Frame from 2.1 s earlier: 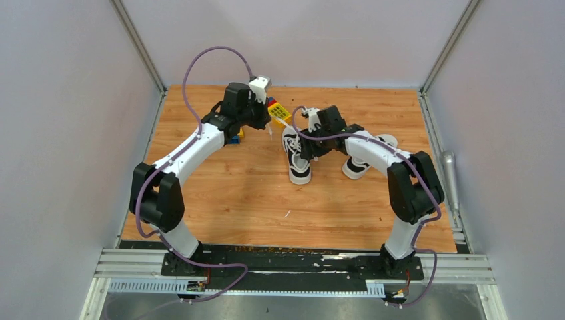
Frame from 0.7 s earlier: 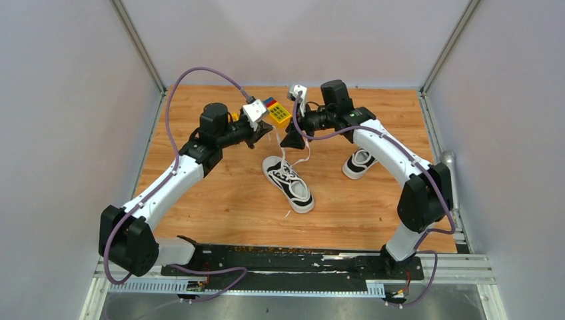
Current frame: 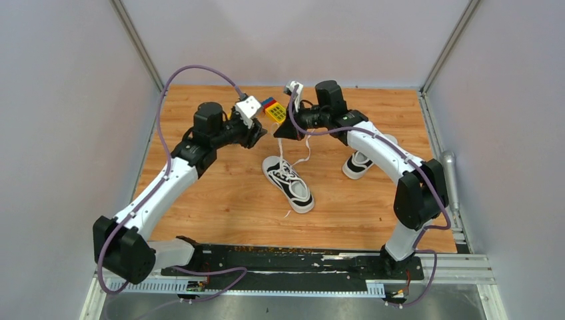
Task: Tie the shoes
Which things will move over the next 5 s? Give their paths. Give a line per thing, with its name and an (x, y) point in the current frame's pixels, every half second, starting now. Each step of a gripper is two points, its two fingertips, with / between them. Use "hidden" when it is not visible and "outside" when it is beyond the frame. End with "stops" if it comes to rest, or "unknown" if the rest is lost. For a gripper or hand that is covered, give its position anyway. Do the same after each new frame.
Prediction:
robot's left gripper: (257, 120)/(265, 129) (269, 129)/(277, 136) (282, 130)/(285, 132) (282, 134)/(282, 134) (274, 148)/(274, 148) (277, 154)/(277, 154) (288, 150)/(288, 150) (295, 152)/(295, 152) (296, 159)/(296, 159) stops
robot's right gripper: (275, 134)/(276, 134) (279, 126)/(280, 126) (279, 127)/(280, 127) (290, 120)/(299, 121) (305, 148)/(312, 146) (312, 148)/(312, 147) (301, 122)/(302, 122) (291, 131)/(291, 131) (288, 134)/(288, 134) (284, 139)/(287, 140) (310, 131)/(314, 128)

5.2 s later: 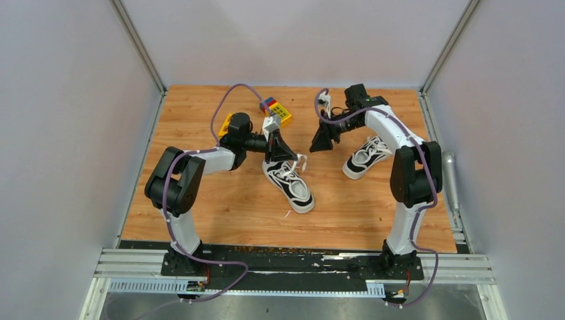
robot's right gripper: (310, 150)/(312, 143) (302, 163)/(302, 157) (301, 161)/(301, 160) (299, 161)/(299, 160) (297, 170)/(297, 169) (292, 169)/(292, 169) (290, 161)/(290, 160) (288, 158)/(289, 157) (290, 162)/(290, 161) (291, 163)/(291, 162) (296, 174)/(298, 163)

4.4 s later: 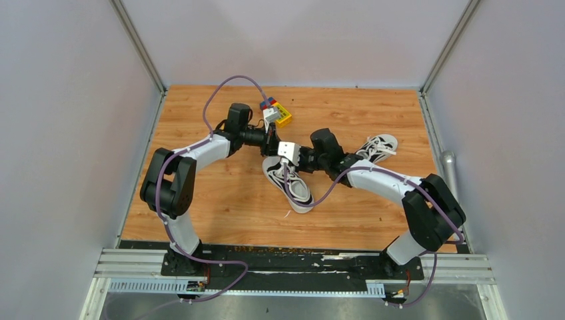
robot's left gripper: (290, 153)/(290, 153) (287, 157)/(287, 157) (282, 161)/(282, 161) (280, 160)/(280, 160) stops
robot's right gripper: (290, 162)/(291, 161) (294, 174)/(296, 163) (302, 164)/(302, 161) (293, 170)/(292, 164) (294, 170)/(293, 163) (294, 168)/(293, 163) (291, 168)/(291, 163) (290, 171)/(290, 168) stops

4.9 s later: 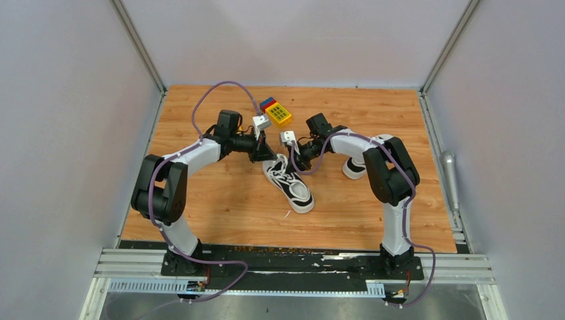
robot's left gripper: (276, 158)/(276, 158) (276, 158)/(276, 158) (274, 166)/(274, 166) (277, 145)/(280, 149) (288, 159)/(294, 162) (287, 159)/(287, 159) (250, 163)/(250, 163) (248, 190)/(248, 190) (238, 143)/(238, 143) (241, 138)/(241, 138) (239, 164)/(239, 164)
robot's right gripper: (286, 172)/(285, 171) (295, 161)/(295, 160) (308, 170)/(308, 170) (318, 168)/(318, 167) (317, 165)/(317, 165) (317, 165)/(317, 165) (337, 153)/(337, 153) (364, 152)/(364, 152) (374, 160)/(375, 160) (385, 161)/(386, 161) (384, 159)/(385, 159)

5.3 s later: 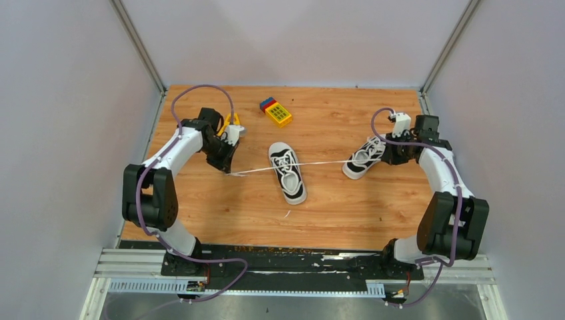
robot's left gripper: (229, 173)/(229, 173) (229, 161)/(229, 161) (234, 155)/(234, 155) (241, 160)/(241, 160) (245, 161)/(245, 161) (247, 163)/(247, 163) (249, 161)/(249, 161) (259, 159)/(259, 159) (264, 159)/(264, 159) (283, 157)/(283, 157) (237, 145)/(237, 145)
robot's right gripper: (383, 159)/(383, 159) (389, 158)/(390, 158) (365, 137)/(366, 136) (348, 137)/(348, 137) (322, 155)/(324, 147) (304, 167)/(303, 157) (297, 165)/(297, 161) (306, 170)/(306, 170) (312, 176)/(312, 176) (315, 179)/(315, 179) (322, 174)/(322, 173)

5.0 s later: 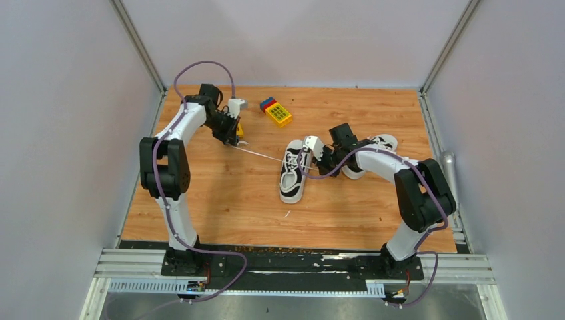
robot's left gripper: (236, 146)/(236, 146) (245, 152)/(245, 152) (258, 150)/(258, 150) (259, 150)/(259, 150) (259, 150)/(259, 150) (254, 150)/(257, 150) (257, 142)/(260, 150) (285, 144)/(287, 153) (290, 146)/(293, 153) (293, 149)/(295, 154) (295, 152)/(298, 157)
robot's right gripper: (322, 173)/(322, 173) (315, 167)/(318, 160) (279, 164)/(279, 154) (270, 169)/(269, 159) (265, 170)/(264, 162) (266, 167)/(266, 166) (273, 152)/(273, 152) (286, 145)/(286, 144) (287, 141)/(288, 141) (288, 138)/(288, 137) (288, 136)/(288, 136)

